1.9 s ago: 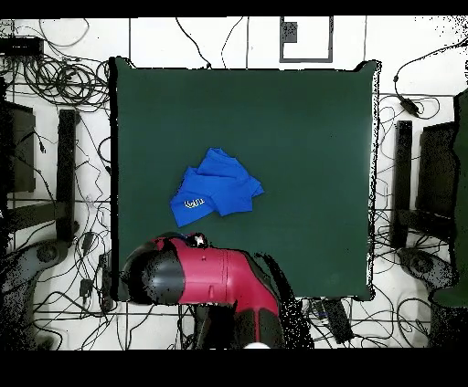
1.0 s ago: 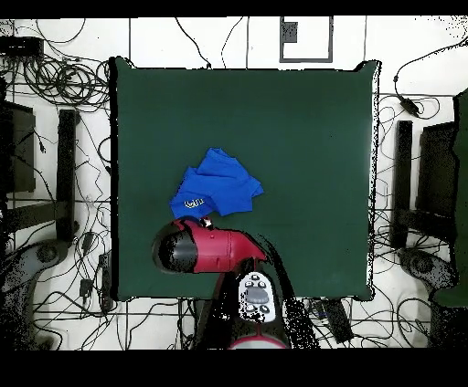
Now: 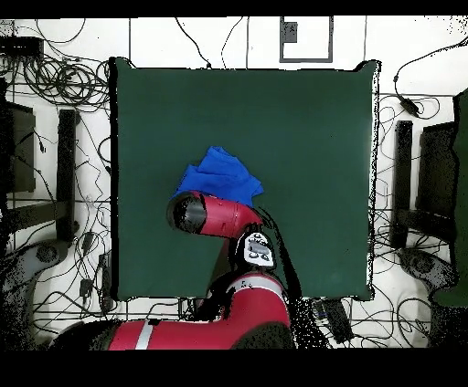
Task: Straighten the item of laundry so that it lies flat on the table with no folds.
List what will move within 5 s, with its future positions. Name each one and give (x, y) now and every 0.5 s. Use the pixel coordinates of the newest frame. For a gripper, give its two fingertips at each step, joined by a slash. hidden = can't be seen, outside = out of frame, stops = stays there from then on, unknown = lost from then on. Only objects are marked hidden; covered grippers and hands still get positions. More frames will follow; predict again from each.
gripper: (198, 199)/(212, 199) (198, 197)/(212, 198) (199, 197)/(212, 198) (200, 190)/(213, 191) (198, 178)/(213, 180) (198, 177)/(213, 179) (205, 176)/(220, 178) (233, 174)/(247, 178) (247, 179)/(260, 183) (240, 184)/(253, 188) (239, 183)/(252, 187)

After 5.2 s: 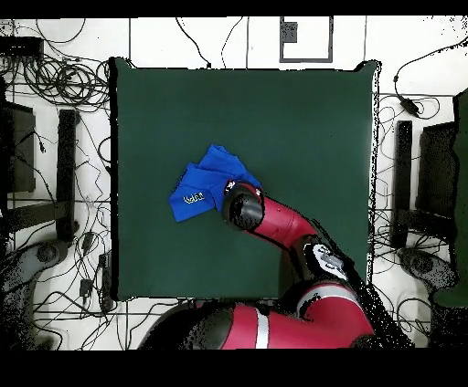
blue T-shirt: (215, 183) (215, 183) (215, 183) (214, 183) (214, 183) (214, 183) (214, 181) (219, 177) (219, 176) (227, 175) (238, 180)
gripper: (239, 183)/(252, 187) (239, 183)/(252, 187) (240, 183)/(251, 186) (244, 183)/(244, 184) (244, 183)/(244, 184) (244, 183)/(244, 183) (243, 177)/(244, 177) (245, 171)/(246, 171) (243, 167)/(243, 167) (252, 170)/(253, 170) (269, 182)/(269, 182)

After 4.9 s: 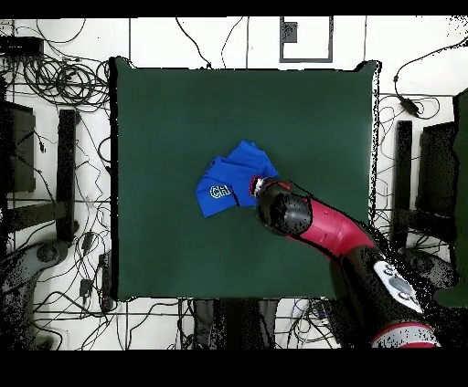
blue T-shirt: (238, 179) (238, 185) (235, 192) (236, 198) (243, 201) (252, 205) (254, 205) (254, 204) (254, 204) (253, 203) (253, 199)
gripper: (266, 179)/(267, 180) (266, 193)/(267, 193) (260, 206)/(260, 206) (259, 213)/(260, 213) (270, 214)/(270, 214) (280, 217)/(281, 217) (282, 214)/(282, 214) (275, 208)/(286, 210) (272, 206)/(284, 208) (271, 205)/(283, 207) (272, 196)/(285, 197)

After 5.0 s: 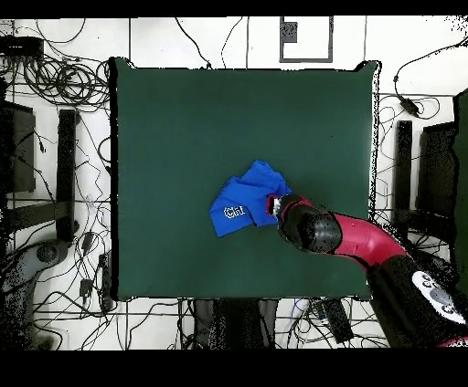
blue T-shirt: (253, 199) (254, 199) (254, 199) (254, 199) (254, 199) (254, 199) (254, 199) (255, 199) (255, 197) (255, 192) (255, 187)
gripper: (272, 196)/(285, 197) (276, 191)/(290, 191) (275, 190)/(290, 191) (260, 193)/(274, 193) (242, 193)/(256, 191) (238, 191)/(251, 190) (241, 190)/(250, 189) (247, 188)/(247, 188) (247, 189)/(247, 189) (252, 179)/(252, 179) (254, 174)/(254, 174)

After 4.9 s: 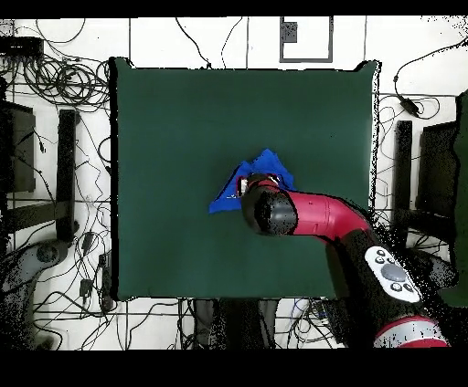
blue T-shirt: (255, 187) (254, 187) (251, 186) (235, 183) (204, 186) (199, 188) (194, 192) (200, 197) (209, 201) (227, 200) (240, 208)
gripper: (255, 174)/(255, 174) (249, 177)/(249, 177) (240, 180)/(240, 180) (227, 175)/(227, 175) (199, 186)/(199, 186) (191, 187)/(191, 187) (186, 195)/(186, 195) (192, 200)/(192, 200) (199, 205)/(199, 205) (226, 202)/(226, 202) (247, 213)/(247, 213)

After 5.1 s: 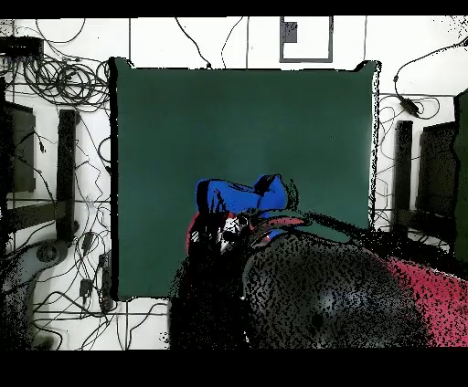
blue T-shirt: (243, 213) (246, 212) (244, 189) (240, 187) stops
gripper: (257, 225)/(257, 225) (265, 233)/(265, 233) (251, 233)/(285, 239) (251, 234)/(285, 240) (232, 233)/(267, 238) (223, 209)/(257, 213) (225, 188)/(256, 191) (232, 165)/(260, 168) (234, 161)/(259, 164) (236, 163)/(259, 166) (237, 164)/(259, 167)

